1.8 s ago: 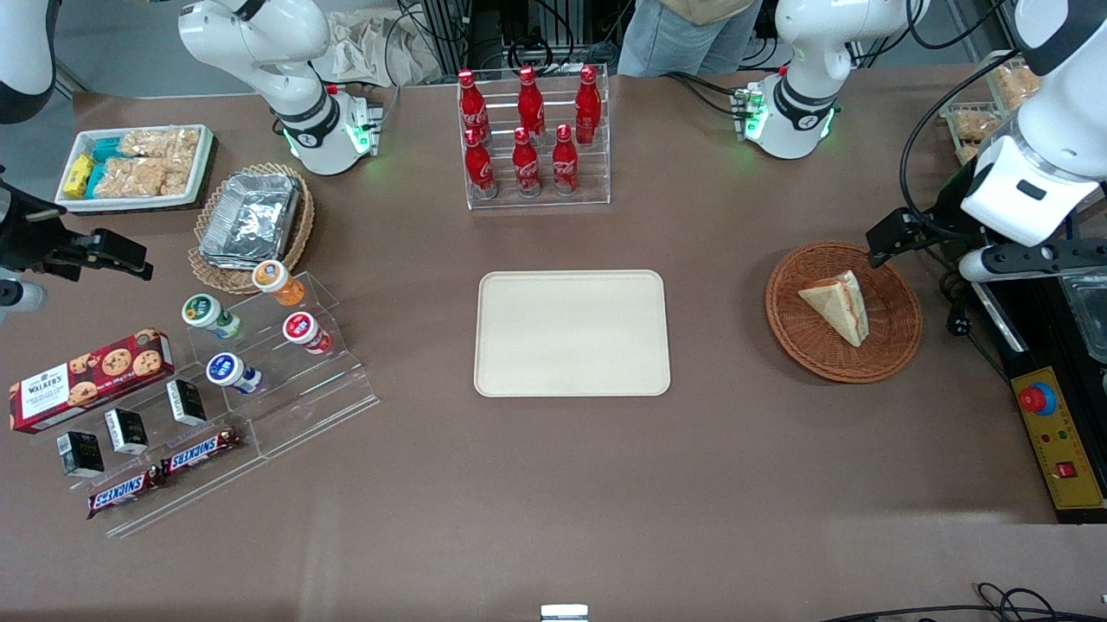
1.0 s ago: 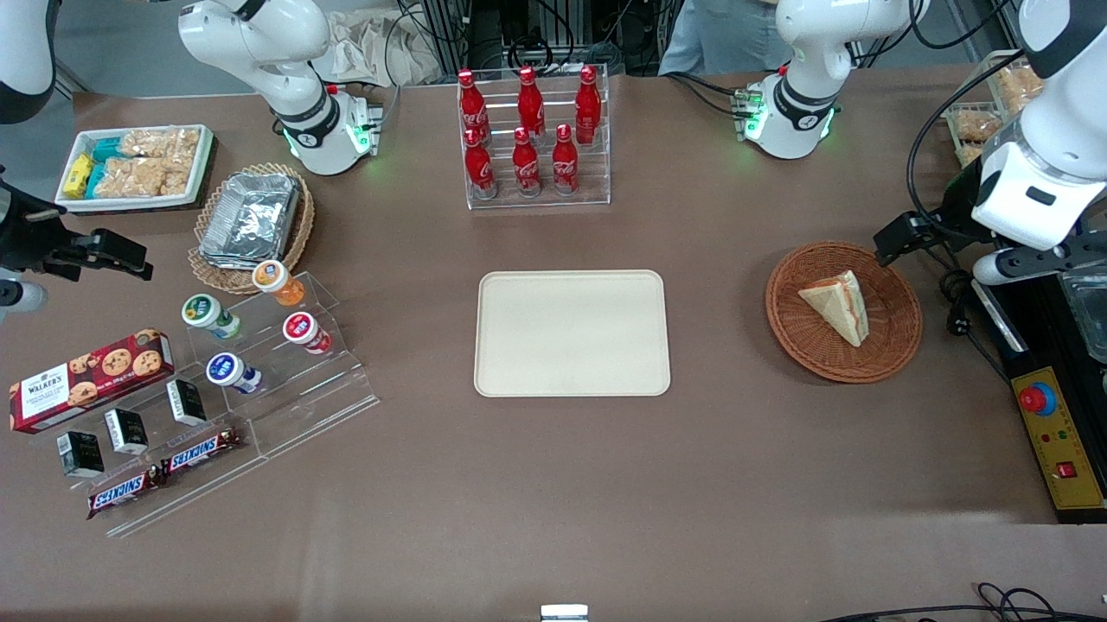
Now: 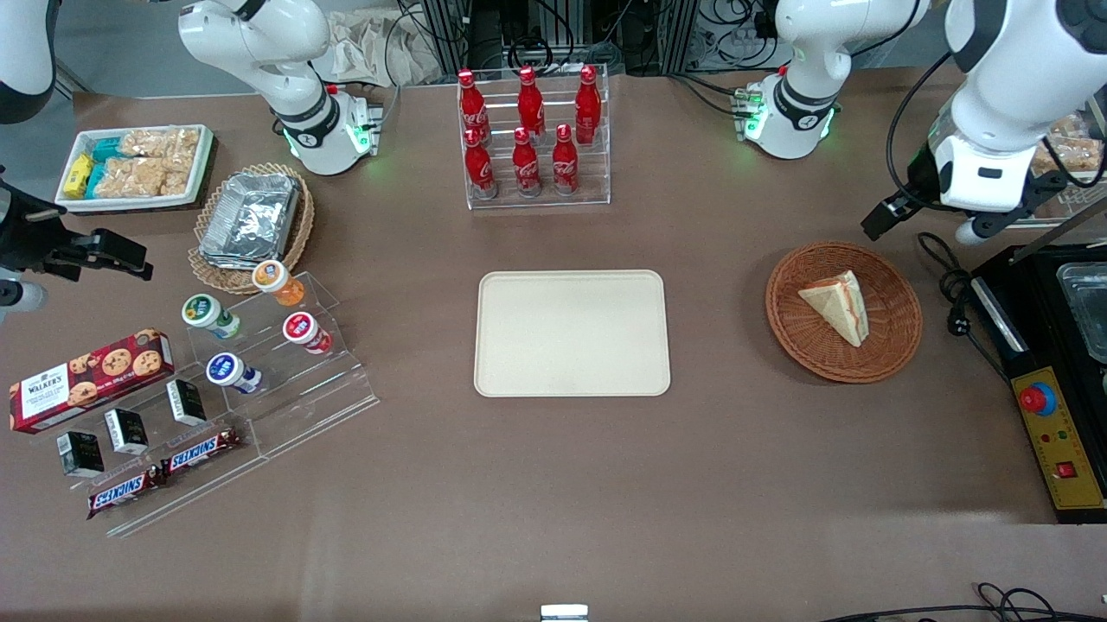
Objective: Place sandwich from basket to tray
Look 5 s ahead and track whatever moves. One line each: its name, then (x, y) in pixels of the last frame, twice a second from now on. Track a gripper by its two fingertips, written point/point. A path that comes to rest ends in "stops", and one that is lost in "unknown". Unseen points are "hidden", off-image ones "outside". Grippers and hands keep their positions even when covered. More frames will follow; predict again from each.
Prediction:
gripper: (871, 238)/(918, 206) (861, 256)/(900, 223) (847, 277)/(881, 244) (836, 290)/(867, 259) (840, 293)/(871, 263) (836, 297)/(866, 268) (833, 303)/(862, 274) (826, 306)/(855, 278) (826, 307)/(844, 290) (844, 304)/(852, 297) (857, 278)/(866, 272)

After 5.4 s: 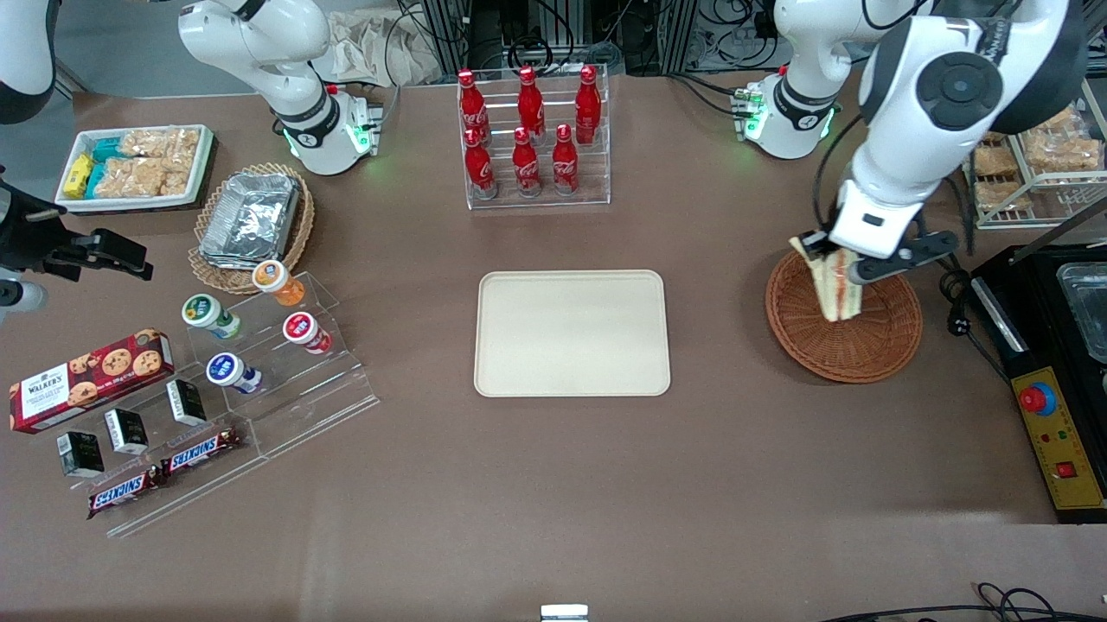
triangular sandwich: (832, 282) (753, 277) (690, 282) (658, 300) (653, 311) stops
gripper: (823, 259)/(835, 254) (730, 246)/(743, 244) (676, 250)/(688, 249) (654, 277)/(665, 277) (651, 285)/(662, 285) (646, 292)/(656, 291) (641, 296)/(651, 295) (646, 301)/(656, 300) (637, 303)/(662, 301) (628, 303)/(673, 300) (626, 309)/(671, 305)

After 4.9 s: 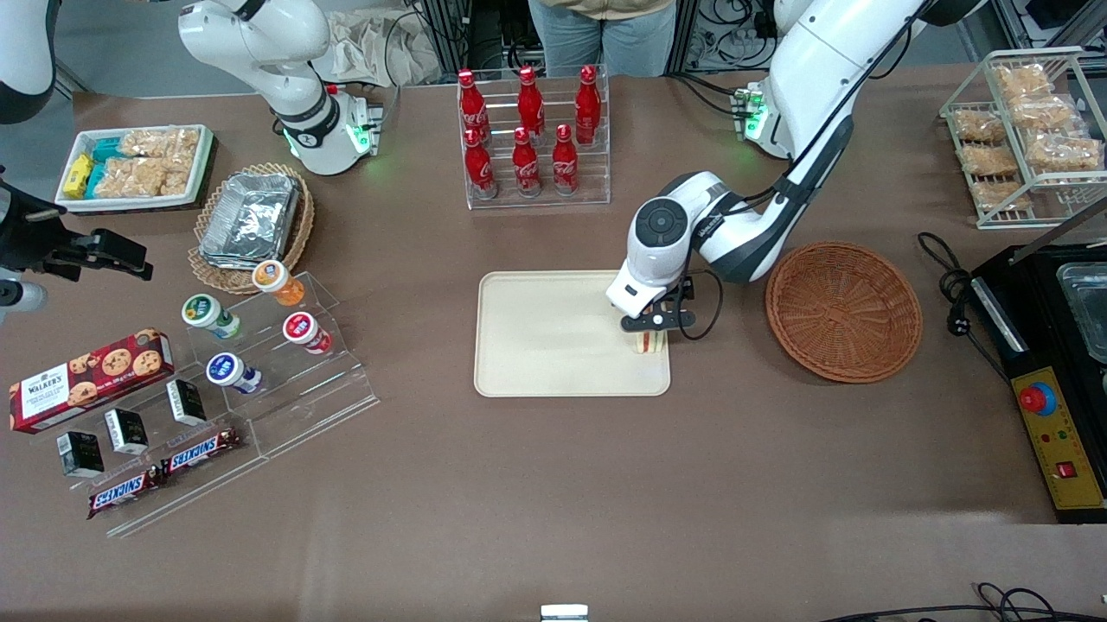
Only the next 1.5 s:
gripper: (628, 307)/(672, 303) (624, 308)/(673, 302) (641, 310)/(696, 299) (707, 344)/(765, 327)

